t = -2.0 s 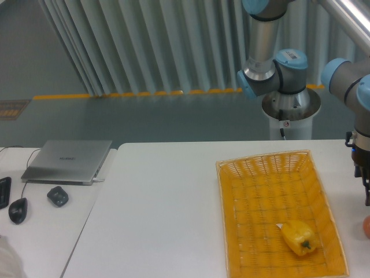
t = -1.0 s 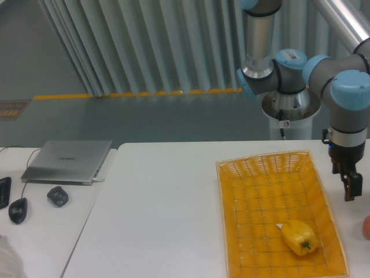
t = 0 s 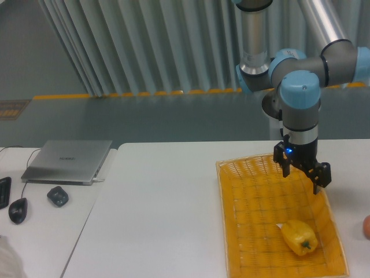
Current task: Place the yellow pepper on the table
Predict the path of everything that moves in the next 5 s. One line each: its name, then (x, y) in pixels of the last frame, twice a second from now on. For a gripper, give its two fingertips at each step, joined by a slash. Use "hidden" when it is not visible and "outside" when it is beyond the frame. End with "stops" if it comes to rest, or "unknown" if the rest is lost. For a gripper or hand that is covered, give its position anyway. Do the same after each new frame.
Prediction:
yellow bell pepper: (299, 237) (299, 237) (299, 237) (299, 237) (299, 237) (299, 237) (299, 238) (297, 238) (299, 227) (302, 216) (325, 207)
gripper: (312, 191)/(284, 177) (312, 193)/(279, 189) (304, 212)/(271, 211) (305, 219)/(272, 219) (311, 218)/(277, 220) (312, 223)/(279, 226) (311, 226)/(278, 229) (311, 230)/(279, 234) (303, 233)/(287, 235) (294, 217)/(278, 217) (334, 201)/(316, 200)

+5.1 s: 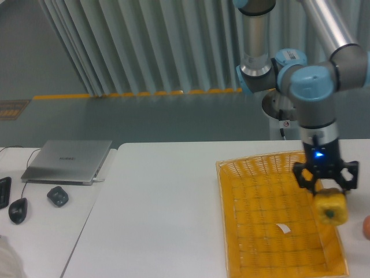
gripper: (341, 201)/(323, 200) outside outside outside outside outside outside outside outside outside (369, 193)/(354, 170)

